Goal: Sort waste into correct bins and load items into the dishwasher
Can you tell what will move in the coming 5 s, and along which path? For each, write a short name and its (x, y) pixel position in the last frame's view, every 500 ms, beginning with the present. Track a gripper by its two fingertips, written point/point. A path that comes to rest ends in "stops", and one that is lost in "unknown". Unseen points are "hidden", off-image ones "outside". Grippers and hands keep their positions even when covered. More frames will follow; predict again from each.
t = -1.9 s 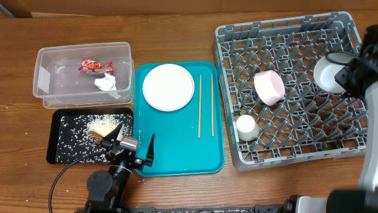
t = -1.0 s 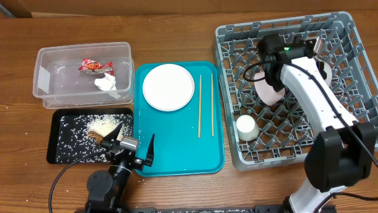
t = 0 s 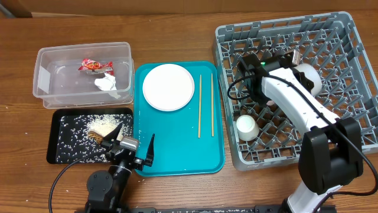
white bowl: (307, 80) (291, 96) (293, 100) stops
pale pink plate: (168, 87) (168, 87) (168, 87) (168, 87) (171, 85) (182, 73) (212, 63) (246, 53) (257, 52) (254, 55) (254, 55)
robot's right gripper: (313, 86)/(313, 86) (293, 84)/(305, 84) (223, 76)/(239, 76) (182, 96)/(193, 98) (184, 110)/(185, 110) (201, 95)/(201, 96) (290, 38)/(290, 38) (282, 45)/(282, 45) (270, 51)/(279, 49) (198, 78)/(210, 74) (189, 102)/(200, 101)

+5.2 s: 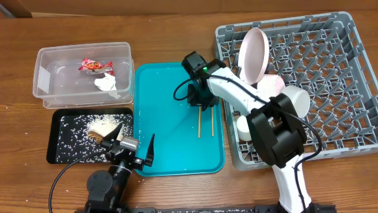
wooden chopstick: (200, 106) (220, 87) (240, 68) (236, 83) stops
wooden chopstick: (212, 105) (212, 105) (212, 105) (212, 105) (212, 105) (208, 93) (205, 82) (214, 81) (226, 83) (236, 84) (236, 84)
robot's right gripper: (196, 104)/(203, 104) (205, 97)/(205, 97) (241, 63)/(241, 63) (212, 80)/(226, 78) (206, 105)/(218, 101) (208, 111)/(213, 110) (204, 101)/(204, 101) (234, 76)/(235, 75) (206, 85)/(238, 72) (269, 100)/(312, 89) (287, 110)/(324, 110)

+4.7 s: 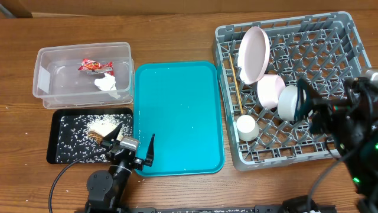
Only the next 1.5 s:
robot's right gripper: (299, 81)/(344, 80) (283, 120)/(317, 120) (274, 119)/(304, 119) (274, 119)/(304, 119)

